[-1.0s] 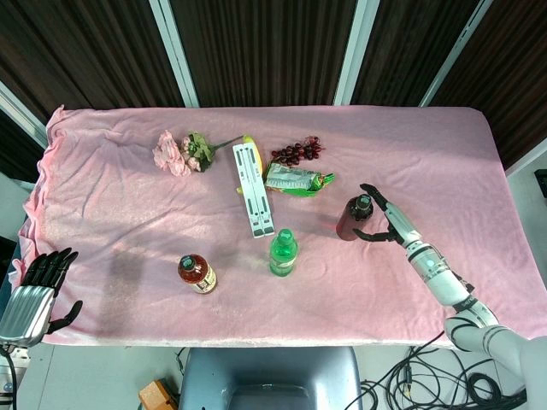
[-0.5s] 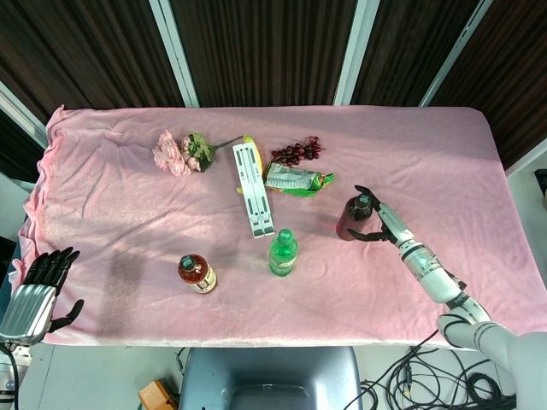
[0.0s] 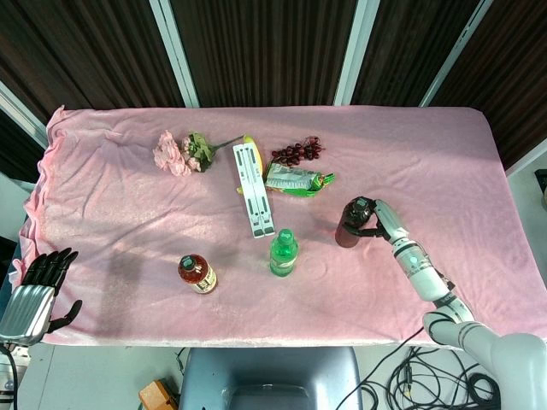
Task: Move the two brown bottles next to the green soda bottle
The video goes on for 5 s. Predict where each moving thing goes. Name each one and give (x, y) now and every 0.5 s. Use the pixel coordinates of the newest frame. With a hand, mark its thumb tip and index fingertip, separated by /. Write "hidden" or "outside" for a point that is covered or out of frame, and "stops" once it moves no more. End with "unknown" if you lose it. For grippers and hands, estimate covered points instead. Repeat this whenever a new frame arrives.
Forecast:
dark brown bottle: (353, 222) (341, 230) (322, 248) (319, 252) (316, 257) (315, 259) stops
left robot hand: (80, 302)/(77, 253) (80, 302)/(78, 253) (79, 302)/(76, 254) (82, 303)/(80, 255) (82, 303)/(81, 255) (83, 303)/(81, 255) (83, 304)/(81, 255) (85, 306)/(85, 256) (111, 310)/(106, 259) (160, 302)/(154, 249) (197, 297)/(193, 245)
right robot hand: (344, 225)/(356, 199) (332, 236)/(333, 214) (313, 255)/(313, 232) (310, 258)/(309, 237) (307, 262)/(306, 241) (306, 266)/(304, 244) (308, 267)/(304, 219) (320, 277)/(317, 220) (388, 305)/(385, 246) (400, 323)/(397, 262) (408, 330)/(404, 268)

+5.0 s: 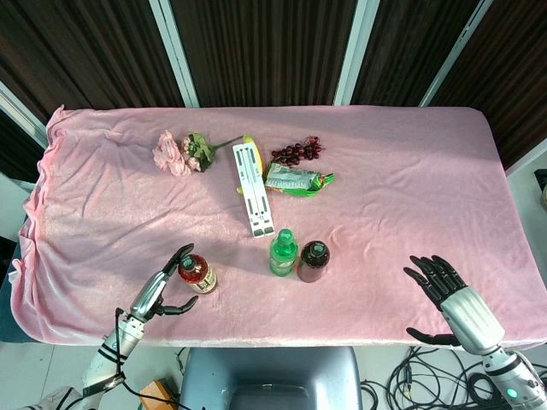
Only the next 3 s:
amber brown bottle with cream label: (197, 274) (209, 273) (206, 255) (229, 252) (244, 255) (244, 255) (239, 258)
left robot hand: (197, 297)/(193, 245) (215, 287)/(216, 254) (213, 266)/(208, 232) (236, 262)/(230, 229) (250, 265)/(245, 232) (250, 266)/(245, 230) (229, 269)/(222, 221)

